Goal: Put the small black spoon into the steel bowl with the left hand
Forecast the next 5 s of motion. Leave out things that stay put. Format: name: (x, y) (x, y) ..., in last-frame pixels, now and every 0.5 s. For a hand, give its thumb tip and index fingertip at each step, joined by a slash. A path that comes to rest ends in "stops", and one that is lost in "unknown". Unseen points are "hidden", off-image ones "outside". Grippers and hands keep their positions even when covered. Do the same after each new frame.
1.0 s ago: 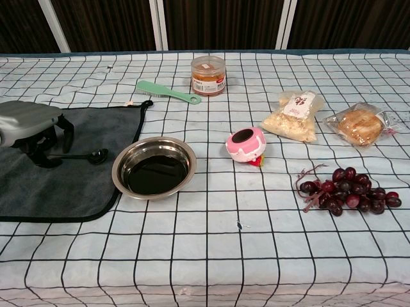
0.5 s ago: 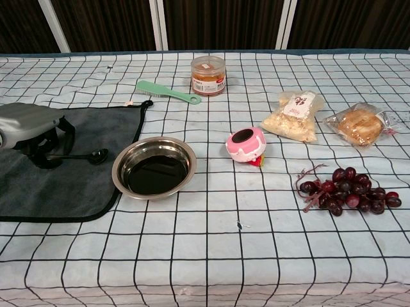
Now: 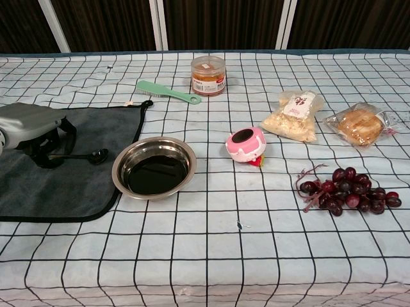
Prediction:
small black spoon: (79, 156) (78, 160) (79, 159) (79, 148) (93, 112) (139, 76) (173, 97) (168, 125) (157, 142) (157, 150) (172, 156)
left robot hand: (61, 162)/(67, 153) (60, 159)/(65, 153) (61, 156)/(66, 151) (61, 146)/(66, 140) (74, 108)/(81, 102) (121, 56)/(131, 49) (164, 72)/(175, 67) (163, 102)/(174, 98) (152, 124)/(164, 121) (154, 132)/(166, 128) (174, 138)/(186, 134)

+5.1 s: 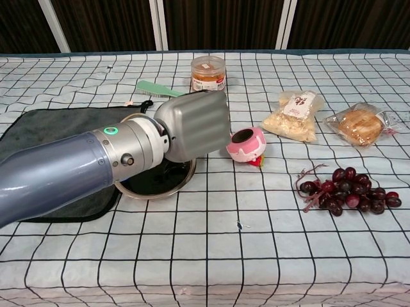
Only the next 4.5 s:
small black spoon: (176, 157) (173, 161) (147, 153) (155, 146) (172, 151) (155, 152) (150, 151) (157, 153) (147, 161) (147, 162)
left robot hand: (179, 139)/(190, 136) (172, 142)/(183, 138) (141, 133)/(152, 129) (149, 125)/(161, 122) (167, 130)/(178, 126) (149, 132)/(161, 127) (136, 130)/(163, 120) (132, 126)/(181, 103) (106, 111)/(165, 66) outside

